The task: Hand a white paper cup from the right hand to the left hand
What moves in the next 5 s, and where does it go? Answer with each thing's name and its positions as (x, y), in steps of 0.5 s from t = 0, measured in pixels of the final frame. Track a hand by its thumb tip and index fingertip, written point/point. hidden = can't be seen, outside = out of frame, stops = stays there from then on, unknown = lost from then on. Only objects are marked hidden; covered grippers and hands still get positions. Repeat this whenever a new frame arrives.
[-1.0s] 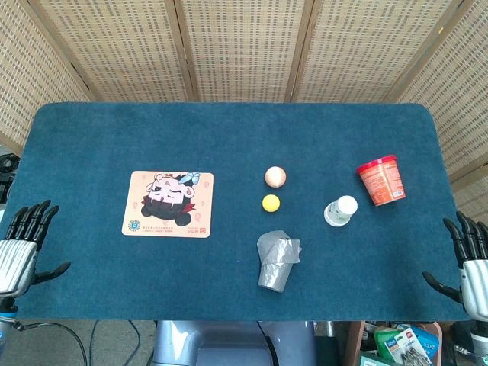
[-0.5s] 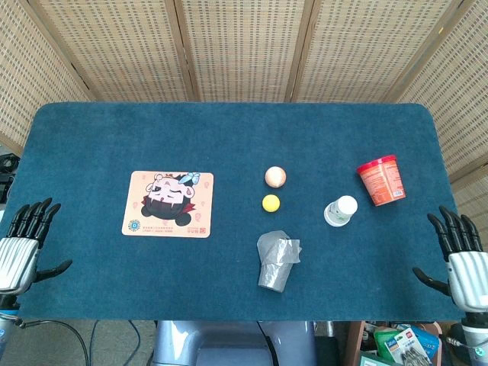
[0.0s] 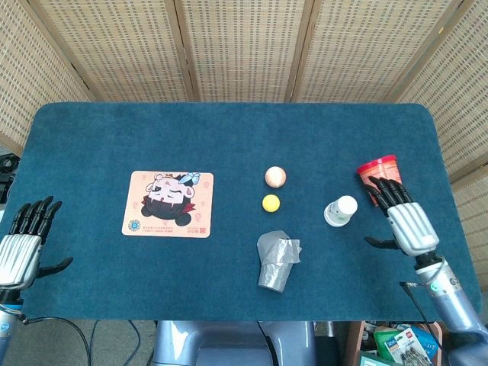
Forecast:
white paper cup with blue flower: (339, 213) (339, 213) (339, 213) (338, 212) (320, 210) (262, 211) (223, 216) (217, 208) (220, 207) (221, 207) (225, 204)
white paper cup stack with green print: (340, 211) (340, 211) (340, 211) (339, 211) (323, 209) (267, 209) (228, 215) (221, 207) (225, 205) (226, 205) (230, 204)
left robot hand: (72, 259)/(62, 202) (69, 256)/(57, 201) (68, 255)/(57, 200) (68, 255)/(57, 199) (70, 251)/(59, 195) (82, 235)/(69, 179) (108, 222)/(99, 166) (143, 217)/(139, 166) (171, 210)/(176, 179) (189, 208)/(194, 187) (197, 205)/(199, 194)
right robot hand: (365, 239)/(363, 185) (344, 227)/(335, 180) (341, 226)/(332, 192) (342, 222)/(338, 198) (326, 218)/(325, 195) (273, 217)/(273, 191) (234, 220)/(235, 195) (227, 211)/(232, 188) (231, 209)/(235, 187) (233, 209)/(236, 187) (236, 207)/(240, 185)

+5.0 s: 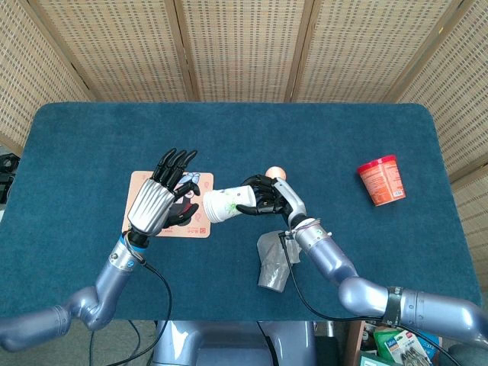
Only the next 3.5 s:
white paper cup with blue flower: (225, 204) (226, 205) (228, 204) (230, 204) (227, 202) (197, 197) (146, 206) (124, 214)
white paper cup stack with green print: (230, 204) (231, 204) (234, 204) (236, 202) (245, 197) (262, 194) (284, 202) (305, 203)
left robot hand: (197, 205)/(199, 194) (203, 204)/(204, 194) (207, 203)/(210, 194) (210, 201)/(213, 195) (206, 201)/(207, 196) (175, 198)/(177, 193) (127, 202)/(130, 197) (115, 202)/(127, 183)
right robot hand: (236, 207)/(240, 185) (237, 207)/(242, 186) (240, 207)/(244, 185) (243, 205)/(247, 185) (251, 201)/(255, 181) (266, 199)/(270, 179) (286, 210)/(288, 188) (307, 216)/(303, 189)

